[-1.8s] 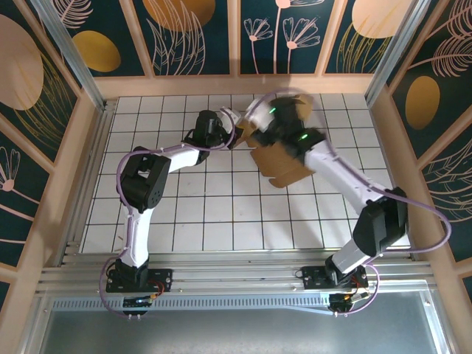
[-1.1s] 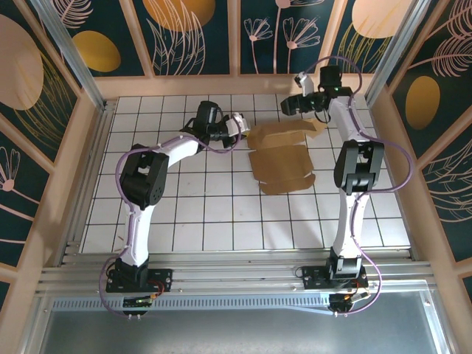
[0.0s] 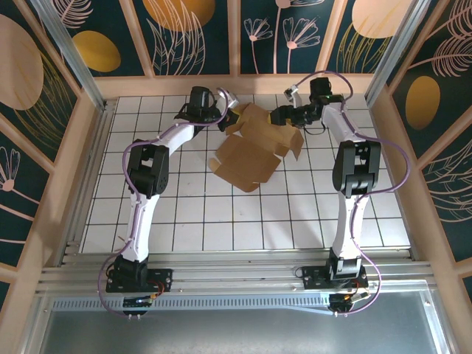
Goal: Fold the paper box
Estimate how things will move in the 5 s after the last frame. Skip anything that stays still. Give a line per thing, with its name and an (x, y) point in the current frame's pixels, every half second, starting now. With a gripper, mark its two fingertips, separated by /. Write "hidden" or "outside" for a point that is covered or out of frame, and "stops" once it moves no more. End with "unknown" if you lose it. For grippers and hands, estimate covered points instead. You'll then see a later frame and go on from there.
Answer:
robot's left gripper: (240, 114)/(241, 114) (242, 115)/(246, 117) (233, 116)/(242, 122) (213, 117)/(223, 118) (222, 133)/(222, 133) (230, 125)/(230, 125) (226, 131)/(227, 129) (215, 107)/(220, 105) (228, 91)/(236, 99) (230, 98)/(237, 107) (243, 107)/(245, 110)

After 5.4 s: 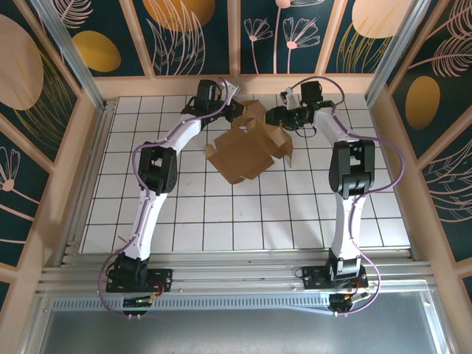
robot's left gripper: (246, 105)/(246, 106) (248, 102)/(248, 103) (248, 101)/(248, 101) (248, 106)/(248, 106) (249, 112)/(256, 112) (228, 109)/(240, 110) (223, 126)/(228, 126) (238, 112)/(239, 111) (231, 124)/(232, 123) (229, 123)/(234, 120) (216, 76)/(225, 82)

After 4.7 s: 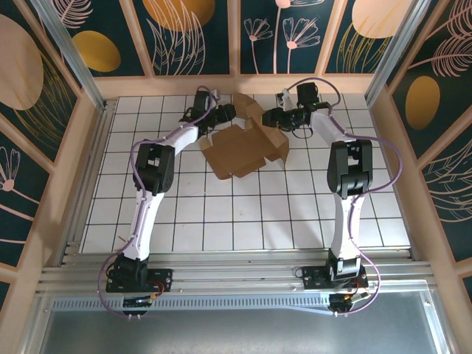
robot's left gripper: (226, 112)/(233, 109) (223, 81)/(233, 96) (231, 83)/(240, 101) (240, 94)/(247, 110) (244, 102)/(244, 103) (252, 101)/(252, 101) (256, 99)/(256, 99) (258, 97)/(258, 97) (255, 104)/(255, 104) (251, 114)/(251, 114) (255, 122)/(262, 124)

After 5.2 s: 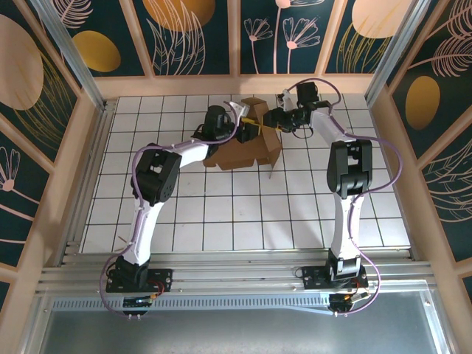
brown cardboard box blank: (243, 136) (240, 136) (240, 137) (240, 138) (239, 138) (237, 136) (240, 132) (243, 132) (248, 132) (241, 140) (236, 146)
robot's left gripper: (255, 122)/(262, 126) (236, 97)/(244, 104) (222, 86)/(231, 94) (239, 104)/(244, 117) (250, 108)/(253, 121) (256, 115)/(258, 125) (261, 117)/(263, 125) (267, 127)/(269, 134) (257, 121)/(261, 131) (233, 103)/(239, 114) (246, 112)/(250, 123)
robot's right gripper: (262, 121)/(270, 122) (260, 119)/(269, 121) (260, 119)/(270, 121) (260, 119)/(270, 121) (260, 119)/(270, 121) (259, 118)/(268, 121) (259, 117)/(270, 121) (262, 117)/(272, 120) (267, 117)/(276, 119) (265, 124)/(272, 123) (257, 129)/(264, 128)

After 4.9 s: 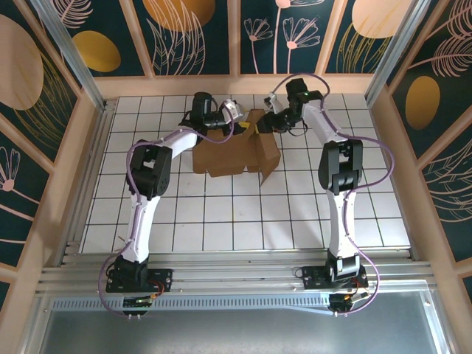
brown cardboard box blank: (236, 146) (236, 145) (236, 146) (238, 147) (246, 149) (244, 151) (241, 153) (237, 155) (234, 158) (231, 161) (228, 160)
robot's left gripper: (246, 111)/(250, 122) (251, 110)/(254, 122) (256, 117)/(257, 119) (256, 117)/(256, 117) (248, 118)/(248, 118) (242, 117)/(247, 123) (228, 114)/(243, 127) (213, 118)/(231, 133) (215, 117)/(227, 138) (223, 112)/(233, 132) (223, 110)/(229, 121)
robot's right gripper: (257, 129)/(264, 127) (257, 129)/(264, 128) (256, 130)/(264, 129) (255, 124)/(268, 125) (269, 118)/(294, 115) (270, 147)/(294, 141) (281, 135)/(294, 127) (275, 128)/(277, 125) (264, 124)/(265, 122) (255, 118)/(255, 117) (255, 120)/(255, 118)

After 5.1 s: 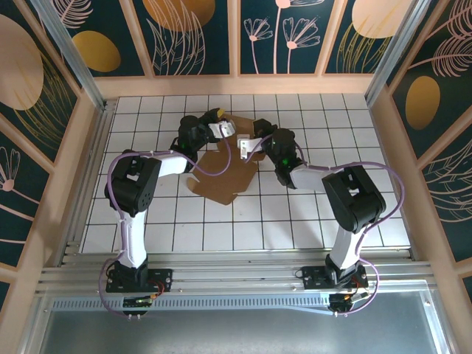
brown cardboard box blank: (227, 159) (232, 159) (236, 159) (237, 160) (237, 160) (239, 160) stops
robot's left gripper: (223, 110)/(228, 120) (223, 114)/(225, 117) (224, 114)/(226, 117) (227, 116)/(228, 119) (228, 116)/(229, 119) (229, 116)/(230, 119) (230, 117)/(231, 120) (234, 119)/(234, 122) stops
robot's right gripper: (256, 120)/(256, 117) (249, 136)/(253, 122) (265, 106)/(275, 106) (256, 113)/(263, 122) (251, 116)/(259, 125) (251, 116)/(255, 120) (265, 129)/(277, 136) (267, 152)/(276, 159) (263, 146)/(271, 154) (263, 142)/(274, 153) (264, 142)/(272, 150)

